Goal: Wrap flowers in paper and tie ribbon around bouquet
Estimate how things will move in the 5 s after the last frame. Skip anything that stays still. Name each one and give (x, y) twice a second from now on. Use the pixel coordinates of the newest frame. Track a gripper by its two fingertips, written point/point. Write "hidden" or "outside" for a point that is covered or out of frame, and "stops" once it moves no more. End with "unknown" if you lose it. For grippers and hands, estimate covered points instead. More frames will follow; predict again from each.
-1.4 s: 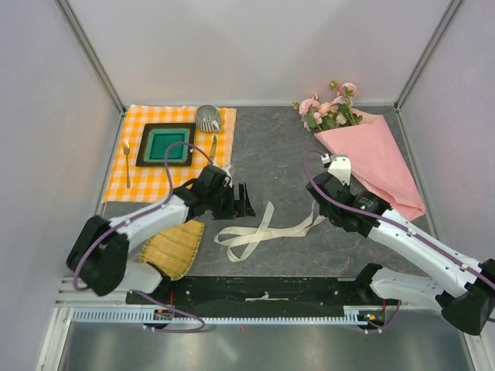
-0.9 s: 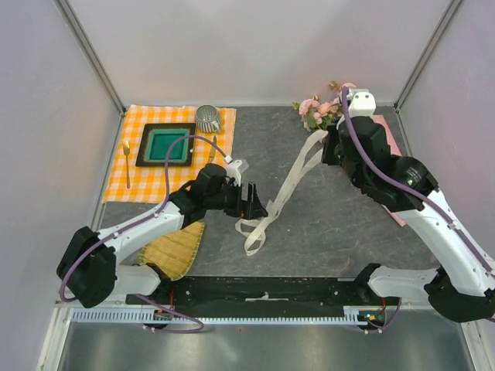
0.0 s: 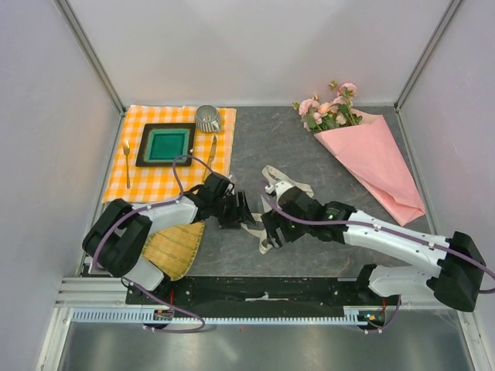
cream ribbon: (272, 206) (266, 203) (259, 201) (257, 200) (273, 200) (281, 201) (285, 201) (285, 201) (285, 201) (289, 202) (300, 210)
bouquet in pink paper: (366, 151) (366, 151) (366, 151) (366, 151) (366, 151) (366, 151) (366, 151) (366, 151) (366, 150) (344, 144) (324, 143)
robot's left gripper: (241, 226)/(255, 222) (244, 221)/(244, 221) (175, 147)/(175, 147) (139, 146)/(139, 146) (152, 157)/(162, 145) (209, 147)/(229, 138) (314, 170)/(331, 166) (344, 171)/(357, 159) (348, 165)/(350, 161) (326, 155)/(326, 155) (302, 149)/(302, 149)
robot's right gripper: (268, 240)/(287, 228) (268, 244)/(268, 244) (418, 180)/(418, 180) (480, 215)/(480, 215) (466, 220)/(478, 233) (427, 196)/(451, 218) (396, 167)/(419, 185) (412, 141)/(437, 162) (416, 135)/(441, 157) (367, 155)/(390, 166) (356, 158)/(372, 170)

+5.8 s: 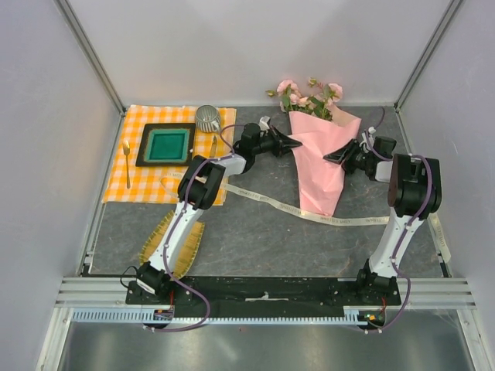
bouquet in pink paper: (319, 142) (324, 136) (323, 140) (313, 157) (299, 175) (297, 189) stops
robot's left gripper: (301, 144)/(301, 144) (306, 129)/(306, 129) (309, 136)/(309, 136) (293, 155)/(293, 155) (279, 174)/(279, 174) (261, 187)/(273, 182) (216, 177)/(235, 166) (192, 188)/(209, 172) (207, 193)/(222, 178) (210, 190)/(216, 183) (210, 187)/(218, 179)
robot's right gripper: (325, 158)/(327, 162) (329, 145)/(329, 145) (337, 139)/(337, 139) (318, 169)/(318, 170) (304, 191)/(304, 191) (306, 194)/(324, 205) (382, 204)/(397, 225) (398, 209)/(408, 225) (401, 214)/(401, 214) (400, 209)/(400, 209) (399, 207)/(399, 207)

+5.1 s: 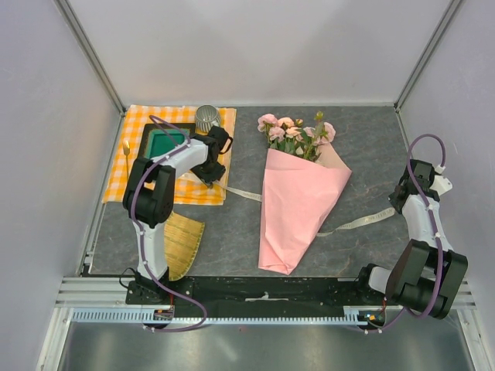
cream ribbon: (302, 214) (302, 214) (302, 214) (303, 214) (305, 214) (294, 209) (284, 210) (276, 212) (270, 210) stops
robot's left gripper: (211, 186)/(217, 180) (209, 183)/(218, 173) (208, 184)/(214, 177) (211, 180)/(211, 180) (223, 188)/(223, 188) (236, 208)/(236, 208) (235, 211)/(235, 211) (247, 209)/(247, 209) (285, 183)/(285, 183) (287, 191)/(287, 191) (290, 193)/(290, 193)
robot's right gripper: (398, 207)/(398, 207) (396, 206)/(396, 206) (396, 206)/(396, 206) (396, 206)/(396, 206) (365, 188)/(365, 188) (258, 185)/(258, 185) (235, 184)/(235, 184) (238, 182)/(252, 183) (293, 208)/(301, 206) (291, 214)/(298, 212) (292, 219)/(295, 218)

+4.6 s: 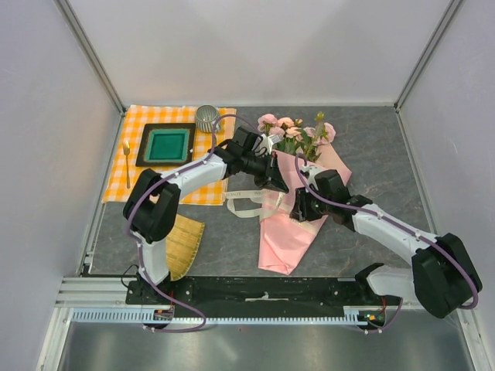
cream ribbon: (269, 209) (269, 209) (269, 211) (269, 213) (272, 215) (277, 217) (276, 217) (273, 218) stops
robot's left gripper: (288, 191)/(288, 191) (291, 193)/(291, 193) (299, 201)/(299, 201) (297, 214)/(298, 214) (298, 227)/(302, 226) (298, 228)/(303, 226) (300, 227)/(304, 225) (297, 229)/(301, 227) stops
robot's right gripper: (290, 216)/(297, 214) (292, 220)/(292, 220) (294, 213)/(294, 213) (299, 205)/(299, 205) (299, 206)/(302, 206) (307, 209)/(325, 212) (321, 231)/(322, 231) (302, 225)/(307, 229) (301, 219)/(304, 223) (303, 223)/(305, 226) (298, 221)/(302, 228)

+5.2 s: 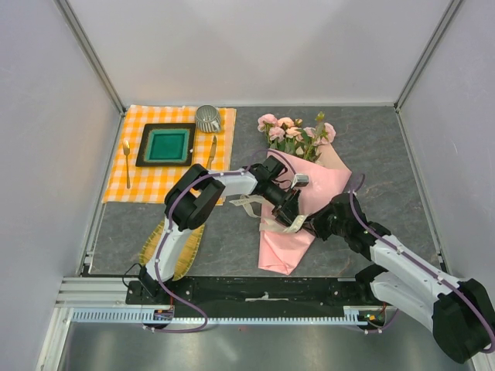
cream ribbon: (271, 218) (281, 220) (278, 216) (278, 215) (280, 210) (293, 198) (300, 186) (292, 192) (289, 193) stops
bouquet in pink paper: (297, 189) (297, 189) (297, 189) (297, 189) (298, 189) (304, 190) (312, 177) (306, 169) stops
robot's left gripper: (298, 232)/(301, 229) (284, 213)/(293, 209) (255, 196)/(272, 196) (242, 192)/(263, 193) (248, 187)/(248, 187) (247, 158)/(247, 158) (236, 178)/(236, 178) (233, 190)/(233, 190) (237, 188)/(237, 188) (240, 190)/(240, 190) (241, 190)/(241, 190)
robot's right gripper: (297, 223)/(298, 224) (303, 235)/(303, 235) (312, 230)/(312, 230) (314, 231)/(314, 231) (321, 209)/(321, 209) (332, 184)/(332, 184) (347, 168)/(347, 168) (302, 164)/(302, 164) (269, 160)/(279, 157) (302, 181)/(313, 179) (303, 187)/(309, 185)

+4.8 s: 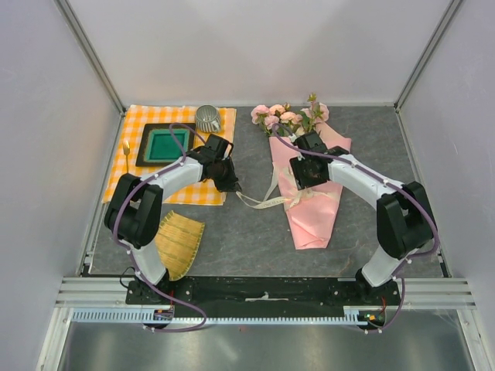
robot's left gripper: (241, 190)/(241, 190) (240, 190)/(240, 190) (236, 189)/(236, 189) (236, 188)/(236, 188) (236, 188)/(236, 188) (218, 183)/(218, 183) (191, 185)/(191, 185) (200, 185)/(218, 172) (243, 207)/(259, 189) (244, 215)/(256, 194) (241, 210)/(252, 190)
robot's right gripper: (300, 187)/(311, 184) (306, 185)/(306, 185) (307, 179)/(307, 179) (308, 190)/(310, 189) (315, 190)/(316, 190) (345, 161)/(345, 161) (402, 192)/(402, 192) (369, 195)/(389, 205) (369, 188)/(387, 207) (339, 189)/(347, 209) (342, 205)/(342, 205)

